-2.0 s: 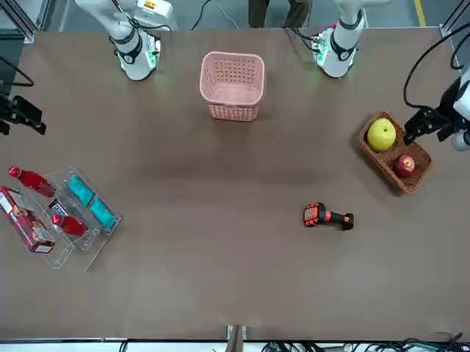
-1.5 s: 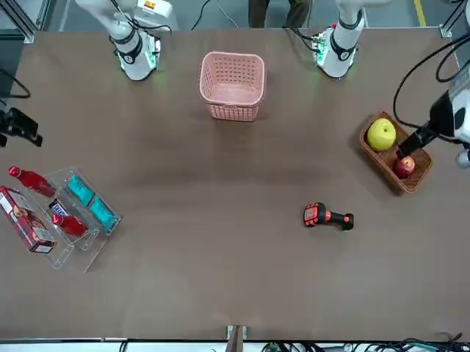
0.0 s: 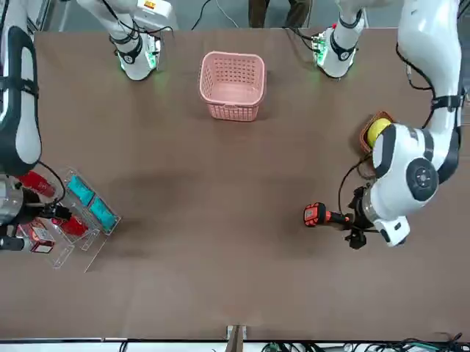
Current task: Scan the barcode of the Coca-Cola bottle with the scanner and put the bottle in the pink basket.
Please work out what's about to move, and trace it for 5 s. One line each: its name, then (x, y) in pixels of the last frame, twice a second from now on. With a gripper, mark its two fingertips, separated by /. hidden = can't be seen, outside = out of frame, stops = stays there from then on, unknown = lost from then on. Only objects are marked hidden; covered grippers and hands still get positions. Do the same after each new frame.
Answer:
red Coca-Cola bottle: (70, 224) (70, 224) (70, 224) (70, 224) (70, 224) (70, 224) (69, 226) (65, 212) (102, 188) (183, 181) (204, 188)
orange and black barcode scanner: (327, 216) (327, 216) (327, 216) (327, 216) (327, 216) (327, 216) (327, 219) (328, 222) (326, 232) (307, 228) (301, 221)
left gripper: (69, 214)/(53, 224) (68, 215)/(53, 226) (68, 216)/(54, 227) (68, 216)/(55, 227) (68, 216)/(56, 227) (66, 218)/(58, 225) (63, 218)/(57, 224) (57, 201)/(51, 208) (93, 177)/(87, 185) (178, 169)/(170, 175) (198, 174)/(191, 180)
right gripper: (347, 208)/(347, 235) (340, 208)/(339, 233) (333, 208)/(332, 231) (333, 208)/(331, 230) (332, 209)/(330, 230) (332, 210)/(329, 229) (331, 214)/(330, 225) (333, 217)/(333, 228) (333, 224)/(336, 236) (316, 221)/(318, 234) (310, 215)/(312, 228)

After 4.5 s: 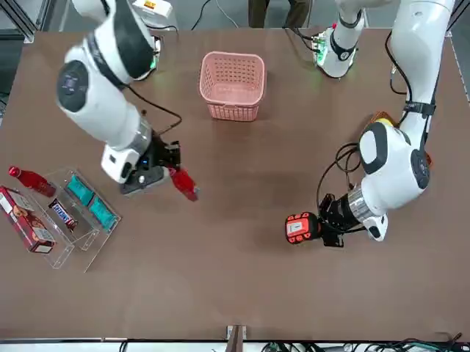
red Coca-Cola bottle: (183, 181) (204, 188) (225, 194) (247, 201) (246, 201) (246, 202) (241, 195) (225, 154) (221, 120) (229, 103) (238, 87)
orange and black barcode scanner: (307, 228) (301, 221) (295, 214) (289, 208) (289, 208) (289, 208) (289, 208) (295, 210) (305, 214) (315, 216) (325, 219)
left gripper: (178, 169)/(170, 175) (198, 174)/(191, 180) (218, 180)/(211, 186) (239, 186)/(231, 192) (238, 186)/(231, 193) (238, 187)/(230, 193) (233, 181)/(226, 188) (220, 141)/(213, 148) (219, 108)/(212, 114) (231, 93)/(223, 96) (243, 78)/(234, 79)
right gripper: (316, 221)/(318, 234) (310, 215)/(312, 228) (305, 209)/(306, 222) (299, 203)/(300, 216) (299, 203)/(300, 216) (299, 203)/(300, 216) (299, 203)/(300, 216) (304, 205)/(306, 217) (312, 208)/(315, 220) (320, 210)/(323, 222) (328, 213)/(330, 224)

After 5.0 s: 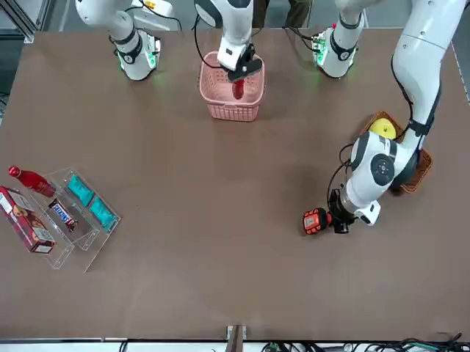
red Coca-Cola bottle: (238, 87) (238, 89) (238, 91) (238, 94) (240, 98) (239, 97) (237, 96) stops
left gripper: (243, 78)/(234, 79) (243, 79)/(234, 81) (243, 81)/(234, 82) (244, 85)/(233, 87) (250, 83)/(231, 89) (209, 100)/(184, 103) (157, 121)/(125, 122) (89, 136)/(56, 134) (48, 130)/(14, 127) (44, 128)/(8, 126) (50, 132)/(15, 130)
right gripper: (328, 213)/(330, 224) (327, 211)/(329, 222) (326, 210)/(327, 220) (325, 209)/(326, 221) (327, 206)/(328, 227) (360, 209)/(361, 227) (400, 215)/(402, 225) (436, 204)/(438, 210) (436, 174)/(438, 181) (425, 154)/(427, 162) (413, 139)/(414, 148)

